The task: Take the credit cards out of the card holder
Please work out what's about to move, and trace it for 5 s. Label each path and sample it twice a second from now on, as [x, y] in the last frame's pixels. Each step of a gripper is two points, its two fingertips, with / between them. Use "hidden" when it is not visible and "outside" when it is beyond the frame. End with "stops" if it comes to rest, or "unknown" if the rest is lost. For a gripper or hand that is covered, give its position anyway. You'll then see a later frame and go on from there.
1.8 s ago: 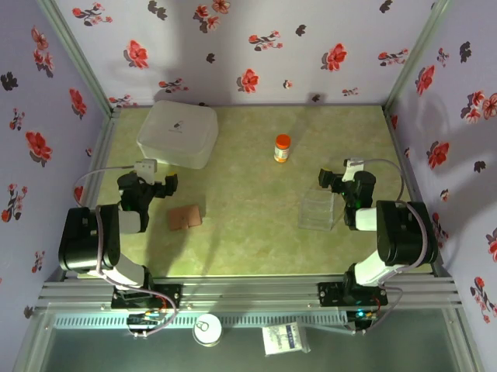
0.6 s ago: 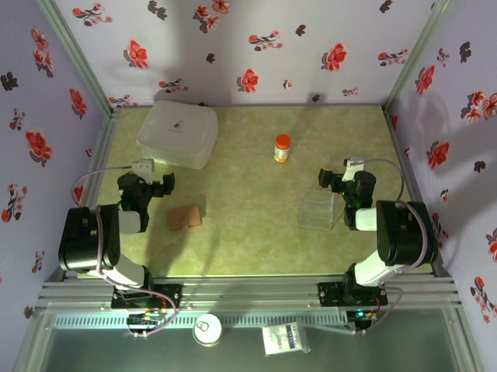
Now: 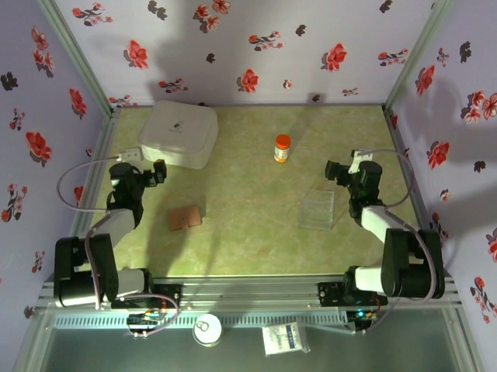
clear plastic card stand: [317, 210] [317, 210] [317, 210] [317, 210] [316, 210] [313, 207] [307, 199] [282, 183] [257, 172] [251, 170] [251, 169]
robot's left gripper: [130, 162]/[157, 158] [123, 166]/[149, 154] [126, 170]/[153, 160] [124, 172]/[151, 162] [123, 173]/[150, 162] [123, 173]/[150, 162] [124, 173]/[151, 163] stops
robot's right gripper: [340, 156]/[365, 163] [341, 163]/[359, 171] [338, 186]/[349, 191] [335, 195]/[342, 199] [333, 201]/[338, 203] [333, 201]/[335, 202] [327, 199]/[327, 199] [296, 174]/[296, 174] [268, 162]/[268, 162] [265, 157]/[265, 157] [264, 157]/[268, 157]

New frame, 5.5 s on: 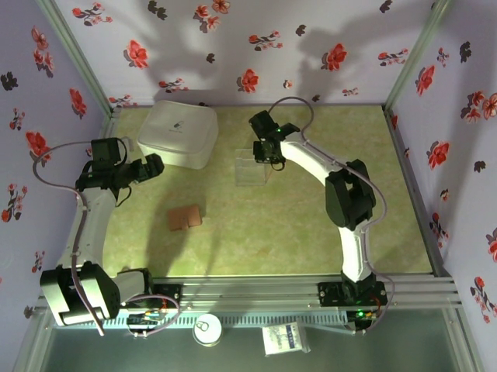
brown leather card holder: [185, 218] [185, 218] [185, 218] [188, 219] [191, 221] [194, 222] [197, 220] [208, 220] [232, 222] [243, 223] [245, 224]
robot's left gripper: [130, 173]/[156, 162] [161, 177]/[185, 167] [172, 197]/[195, 188] [174, 213]/[198, 205] [181, 223]/[206, 218] [181, 219]/[207, 216] [183, 222]/[206, 220] [195, 215]/[217, 213] [225, 217]/[246, 216] [234, 223]/[257, 222] [231, 217]/[256, 214]
robot's right gripper: [263, 150]/[270, 151] [268, 160]/[276, 162] [269, 163]/[279, 165] [269, 165]/[280, 167] [269, 167]/[281, 170] [270, 169]/[283, 172] [270, 169]/[283, 172] [274, 170]/[287, 172] [289, 178]/[302, 181] [295, 181]/[308, 184] [292, 183]/[306, 186]

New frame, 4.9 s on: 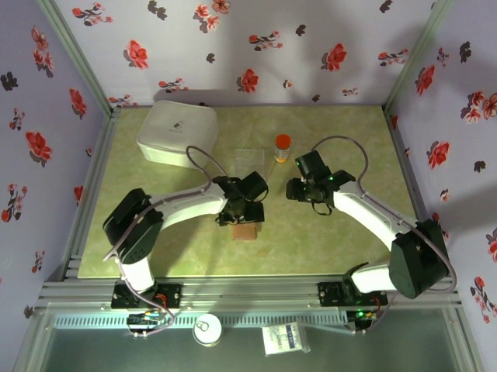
robot's left gripper: [233, 218]/[257, 215] [218, 215]/[240, 209] [217, 210]/[226, 207] [222, 208]/[222, 208] [218, 210]/[218, 210] [221, 210]/[221, 210] [224, 212]/[224, 212] [229, 216]/[229, 216] [231, 212]/[231, 212] stops
robot's right gripper: [294, 183]/[307, 186] [279, 193]/[292, 196] [254, 204]/[265, 206] [242, 212]/[252, 214] [240, 215]/[249, 216] [240, 217]/[249, 218] [241, 217]/[247, 218] [244, 217]/[246, 217] [253, 213]/[259, 214] [259, 215]/[264, 216] [256, 215]/[260, 215]

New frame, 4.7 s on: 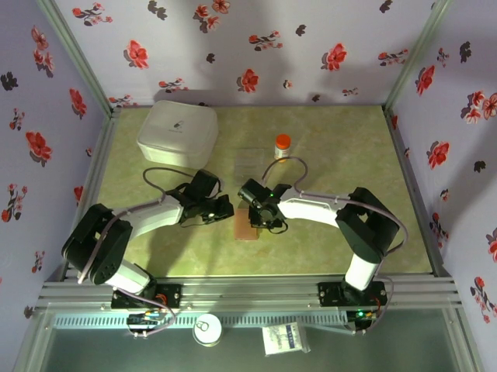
brown leather card holder: [246, 224] [245, 223] [251, 221] [256, 219] [256, 216] [248, 217] [245, 219] [244, 220] [246, 220] [251, 219] [252, 219]
blue credit card: hidden hidden hidden hidden [256, 217] [245, 217] stops
robot's left gripper: [233, 211]/[233, 211] [234, 213]/[234, 213] [233, 211]/[233, 211] [230, 207]/[230, 207] [228, 205]/[228, 205] [223, 205]/[223, 205] [226, 209]/[226, 209] [229, 217]/[229, 217] stops
robot's right gripper: [257, 214]/[262, 215] [256, 215]/[259, 215] [264, 211]/[265, 211] [268, 208]/[269, 208] [264, 200]/[265, 200] [249, 197]/[250, 197] [247, 199]/[248, 199] [257, 201]/[258, 201] [263, 202]/[264, 202] [276, 206]/[277, 206] [277, 206]/[278, 206]

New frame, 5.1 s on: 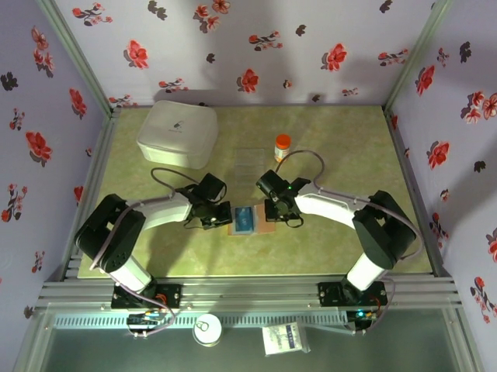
robot's right gripper: [275, 207]/[276, 208] [271, 208]/[272, 208] [273, 212]/[275, 212] [279, 214]/[287, 215] [282, 216]/[292, 217] [282, 203]/[294, 205] [252, 204]/[266, 204] [255, 212]/[275, 211] [256, 213]/[276, 212] [257, 213]/[275, 213] [255, 203]/[271, 205]

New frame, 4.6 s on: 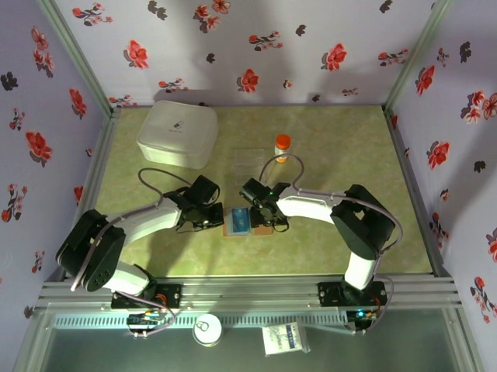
robot's left gripper: [221, 219]/[221, 219] [234, 212]/[234, 212] [233, 217]/[233, 217] [229, 217]/[229, 217] [231, 218]/[231, 218] [230, 219]/[230, 219] [230, 219]/[230, 219] [231, 215]/[231, 215] [235, 219]/[235, 219] stops
robot's right gripper: [257, 213]/[275, 213] [253, 201]/[270, 203] [246, 204]/[254, 206] [242, 206]/[248, 207] [243, 207]/[247, 208] [243, 208]/[247, 209] [248, 209]/[252, 210] [249, 208]/[253, 209] [243, 209]/[247, 211] [245, 211]/[250, 213] [248, 208]/[254, 210]

